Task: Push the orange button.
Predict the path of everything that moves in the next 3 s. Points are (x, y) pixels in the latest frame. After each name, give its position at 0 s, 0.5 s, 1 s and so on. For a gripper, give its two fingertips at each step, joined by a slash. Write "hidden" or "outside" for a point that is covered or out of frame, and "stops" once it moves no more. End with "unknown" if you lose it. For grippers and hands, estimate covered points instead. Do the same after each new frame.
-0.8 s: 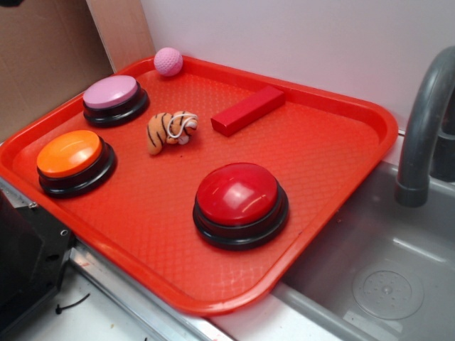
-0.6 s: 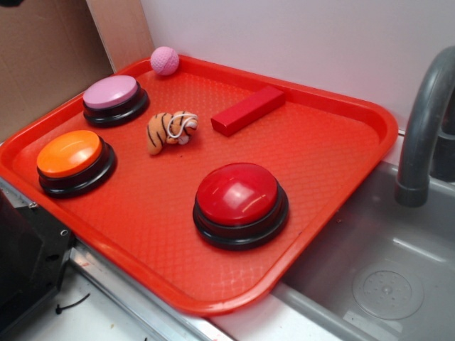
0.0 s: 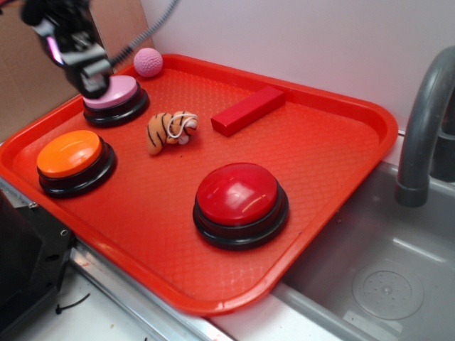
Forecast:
robot's right gripper: (68, 62)/(93, 84) (99, 134)/(116, 161) (101, 143)/(116, 173) (92, 141)/(107, 171) (59, 115)/(77, 142) (40, 100)/(62, 124) (19, 81)/(47, 104)

